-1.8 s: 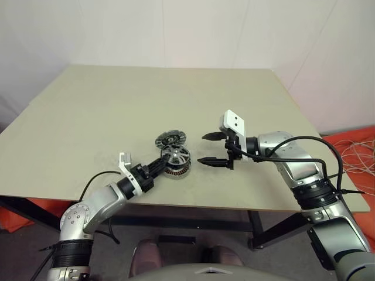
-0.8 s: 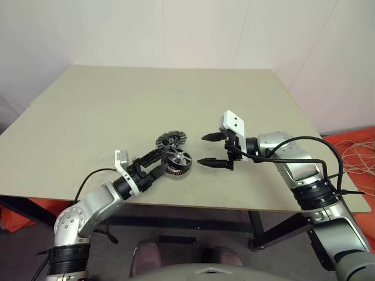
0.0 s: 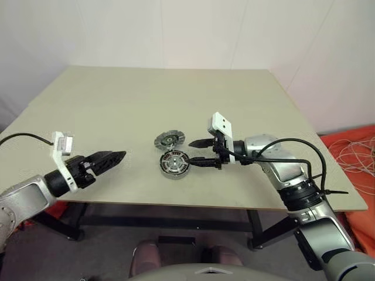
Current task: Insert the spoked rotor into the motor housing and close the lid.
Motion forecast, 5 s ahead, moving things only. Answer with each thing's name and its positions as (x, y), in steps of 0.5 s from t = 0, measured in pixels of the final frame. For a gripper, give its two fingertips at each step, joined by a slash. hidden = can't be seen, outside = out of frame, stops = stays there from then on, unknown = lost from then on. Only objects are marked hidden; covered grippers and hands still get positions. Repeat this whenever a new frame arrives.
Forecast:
spoked metal rotor: (175, 163) (173, 163) (172, 163) (171, 163) (170, 163) (168, 163) (165, 162) (164, 160) (162, 158) (160, 157) (159, 156)
round motor housing: (175, 165) (173, 166) (172, 166) (171, 166) (170, 165) (168, 165) (165, 164) (164, 162) (162, 161) (160, 160) (159, 158)
grey motor lid: (170, 140) (167, 140) (166, 140) (165, 140) (164, 140) (161, 140) (159, 140) (166, 136) (178, 138) (182, 141) (181, 142)
left gripper: (126, 152)/(122, 153) (116, 155)/(125, 166) (112, 157)/(127, 172) (114, 154)/(129, 170) (121, 156)/(135, 172) (124, 156)/(139, 172) (125, 154)/(139, 171) (125, 153)/(140, 169) (125, 152)/(140, 168) (122, 152)/(138, 166) (120, 150)/(136, 164)
right gripper: (188, 145)/(185, 161) (176, 153)/(173, 160) (173, 157)/(171, 160) (182, 155)/(186, 167) (181, 154)/(188, 167) (179, 154)/(188, 166) (178, 155)/(185, 164) (176, 156)/(181, 163) (167, 161)/(170, 167) (154, 160)/(158, 169) (148, 156)/(150, 170)

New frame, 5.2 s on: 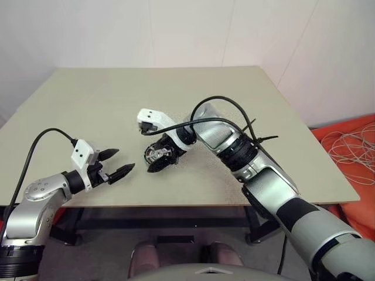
grey motor lid: (180, 142) (183, 140) (183, 140) (184, 139) (169, 144) (163, 149) (161, 153) stops
right gripper: (145, 155)/(147, 171) (134, 57)/(122, 81) (230, 121)/(220, 133) (196, 146)/(193, 149) (172, 138)/(169, 140) (161, 139)/(159, 142) (156, 139)/(154, 141) (162, 136)/(156, 150) (162, 137)/(153, 157) (161, 140)/(154, 159) (161, 142)/(154, 159)

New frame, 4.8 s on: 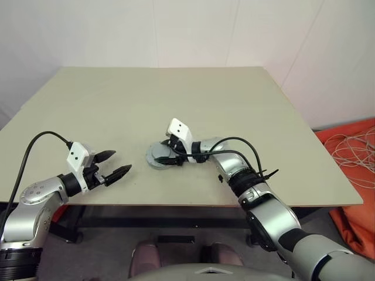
left gripper: (116, 152)/(132, 165) (115, 150)/(132, 164) (113, 158)/(129, 171) (112, 160)/(128, 173) (115, 155)/(130, 166) (129, 150)/(136, 154) (144, 147)/(147, 148) (151, 146)/(153, 148) stops
right gripper: (161, 143)/(154, 160) (161, 140)/(154, 157) (161, 141)/(154, 157) (161, 141)/(155, 157) (161, 141)/(155, 157) (161, 141)/(155, 157) (161, 141)/(155, 157) (163, 142)/(156, 160) (167, 143)/(160, 161) (169, 146)/(169, 161) (171, 148)/(179, 160)

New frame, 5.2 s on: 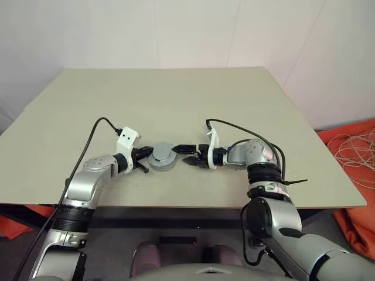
round motor housing: (162, 157) (162, 157) (161, 157) (159, 156) (155, 150) (152, 144) (151, 141) (151, 139) (151, 137) (150, 138) (148, 139)
grey motor lid: (162, 155) (162, 155) (161, 153) (159, 152) (155, 147) (152, 141) (150, 137) (150, 136) (151, 134) (149, 134) (147, 135)
left gripper: (152, 147)/(154, 149) (152, 147)/(154, 149) (149, 147)/(152, 149) (121, 132)/(122, 135) (128, 136)/(128, 141) (140, 133)/(139, 142) (145, 131)/(145, 144) (139, 133)/(142, 147) (134, 136)/(139, 150) (136, 134)/(141, 148) (139, 134)/(141, 146)
right gripper: (172, 149)/(182, 160) (164, 150)/(175, 162) (169, 153)/(173, 158) (169, 150)/(173, 155) (166, 144)/(170, 150) (163, 139)/(167, 145) (163, 135)/(167, 142) (164, 133)/(167, 140) (165, 131)/(168, 139) (163, 131)/(166, 139) (161, 132)/(164, 139)

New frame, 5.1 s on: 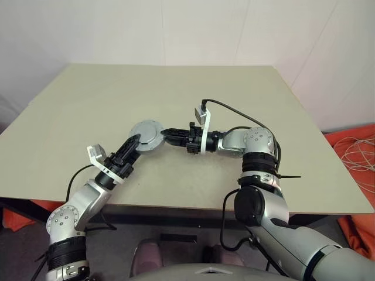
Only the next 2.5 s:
round motor housing: (148, 139) (125, 131) (97, 122) (76, 119) (84, 135) (89, 139)
grey motor lid: (147, 135) (125, 128) (96, 118) (75, 116) (83, 133) (88, 137)
left gripper: (140, 134)/(141, 145) (117, 127)/(119, 137) (89, 117)/(92, 127) (68, 115)/(71, 123) (75, 127)/(83, 139) (84, 136)/(104, 141)
right gripper: (161, 132)/(164, 139) (166, 130)/(165, 141) (173, 128)/(166, 143) (178, 128)/(167, 146) (178, 132)/(168, 150) (183, 133)/(173, 153)

